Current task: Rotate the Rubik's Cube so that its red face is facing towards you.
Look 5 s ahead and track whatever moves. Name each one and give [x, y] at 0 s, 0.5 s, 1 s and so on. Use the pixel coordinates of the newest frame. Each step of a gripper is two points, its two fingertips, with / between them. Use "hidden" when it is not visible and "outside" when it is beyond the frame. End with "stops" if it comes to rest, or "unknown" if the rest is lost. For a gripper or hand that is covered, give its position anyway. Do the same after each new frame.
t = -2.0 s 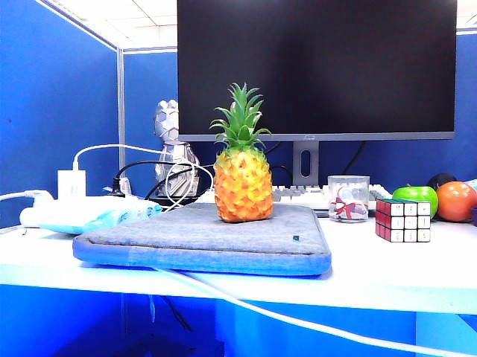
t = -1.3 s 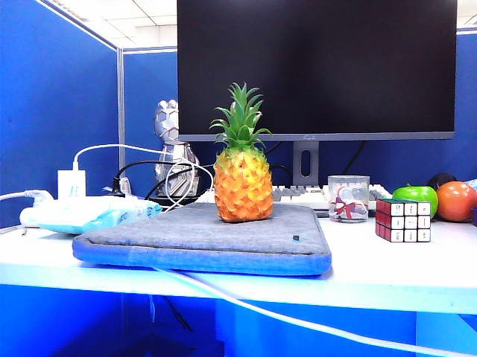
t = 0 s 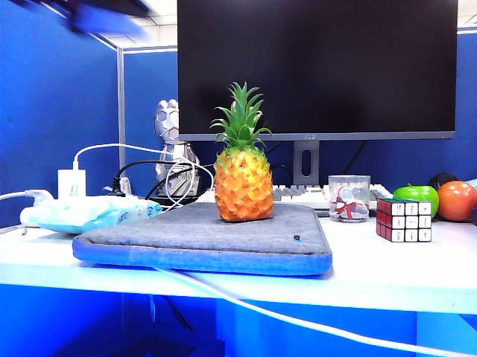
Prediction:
Rubik's Cube: [403, 220] [403, 220] [403, 220] [403, 220] [403, 220] [400, 219] [386, 215] [376, 213] stops
robot's left gripper: [153, 45]/[161, 29] [224, 76]/[243, 65] [274, 77]/[284, 69] [283, 112]/[284, 111] [289, 112]/[290, 112] [297, 109]/[297, 109] [298, 114]/[299, 113] [299, 118]/[300, 118] [298, 123]/[301, 121] [297, 133]/[299, 132] [305, 136]/[306, 135]
robot's right gripper: outside [458, 93]/outside [454, 158]/[455, 158] [429, 174]/[430, 175] [423, 197]/[424, 197] [421, 217]/[421, 217] [409, 196]/[410, 196] [395, 165]/[396, 165] [348, 148]/[391, 155] [367, 161]/[412, 164] [364, 173]/[413, 181]

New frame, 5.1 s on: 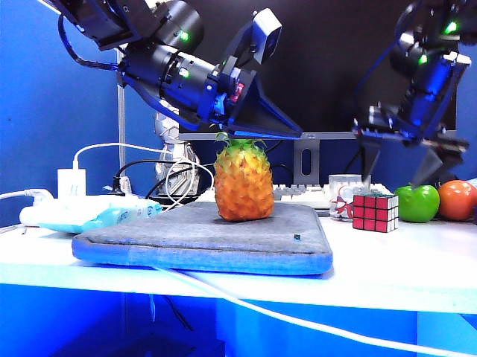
Rubik's Cube: [376, 213] [375, 213] [364, 212] [359, 211] [345, 211] [339, 211] [340, 210] [344, 210] [344, 210] [342, 210] [337, 208]
robot's right gripper: [365, 178]/[414, 187] [347, 191]/[394, 210] [337, 184]/[382, 202] [343, 185]/[382, 198] [341, 193]/[367, 202] [312, 170]/[351, 187] [316, 179]/[358, 192] [320, 166]/[363, 175] [329, 174]/[375, 179] [325, 189]/[370, 197] [316, 195]/[359, 206]

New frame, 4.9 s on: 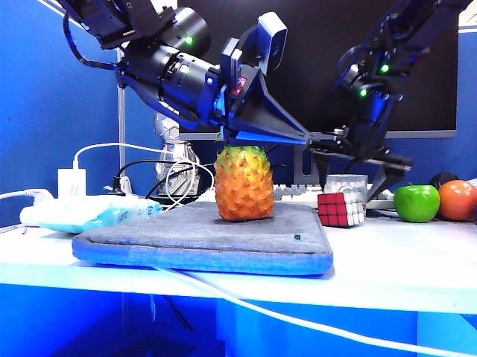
Rubik's Cube: [341, 209] [326, 206] [326, 209] [327, 210] [327, 210] [327, 210] [335, 212] [343, 212] [346, 212] stops
artificial pineapple: [243, 164] [241, 164] [236, 164] stops
grey laptop sleeve: [213, 238] [212, 238] [206, 239] [202, 239] stops
robot's left gripper: [312, 143]/[313, 140] [312, 141]/[314, 139] [312, 144]/[314, 141] [319, 146]/[321, 143] [319, 146]/[320, 143] [319, 145]/[321, 142] [319, 147]/[320, 144] [317, 151]/[318, 148] [313, 157]/[315, 154] [309, 161]/[312, 159] [311, 157]/[313, 155]
robot's right gripper: [324, 192]/[368, 202] [312, 194]/[351, 206] [332, 197]/[346, 200] [328, 191]/[353, 196] [311, 164]/[311, 164] [305, 181]/[306, 181] [311, 194]/[311, 195] [320, 203]/[321, 204] [316, 171]/[316, 171] [334, 176]/[335, 176] [333, 198]/[334, 198]

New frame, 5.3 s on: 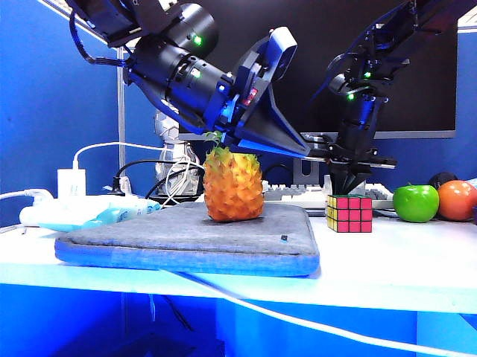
Rubik's Cube: [350, 213] [356, 216] [359, 217] [359, 217] [359, 217] [359, 217] [359, 217] [359, 217] [348, 218] [334, 218] [334, 218]
robot's left gripper: [311, 157]/[313, 155] [313, 156]/[315, 153] [311, 159]/[313, 156] [282, 58]/[285, 56] outside [194, 27]/[196, 26] [229, 84]/[231, 83] [234, 87]/[235, 86] [239, 84]/[240, 84] [239, 90]/[240, 89] outside
robot's right gripper: [336, 201]/[337, 201] [341, 208]/[342, 208] [339, 211]/[339, 211] [344, 88]/[345, 88] outside [418, 103]/[419, 103] [399, 178]/[400, 178] [396, 209]/[397, 209] [363, 210]/[363, 210] [369, 192]/[369, 192] outside

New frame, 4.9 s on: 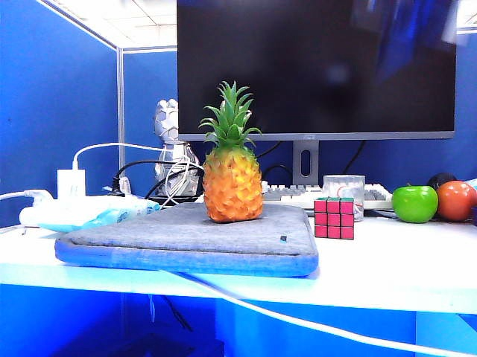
robot's left gripper: outside outside [102, 3]/[102, 3] [55, 59]/[55, 58] [55, 110]/[55, 110] [52, 118]/[52, 118] [42, 135]/[42, 134] [38, 137]/[38, 137] [26, 120]/[26, 120] outside outside
robot's right gripper: [377, 57]/[378, 57] outside outside [428, 95]/[430, 95] [446, 154]/[447, 154] [451, 203]/[452, 203] [457, 202]/[459, 202] [458, 187]/[459, 187] outside outside outside

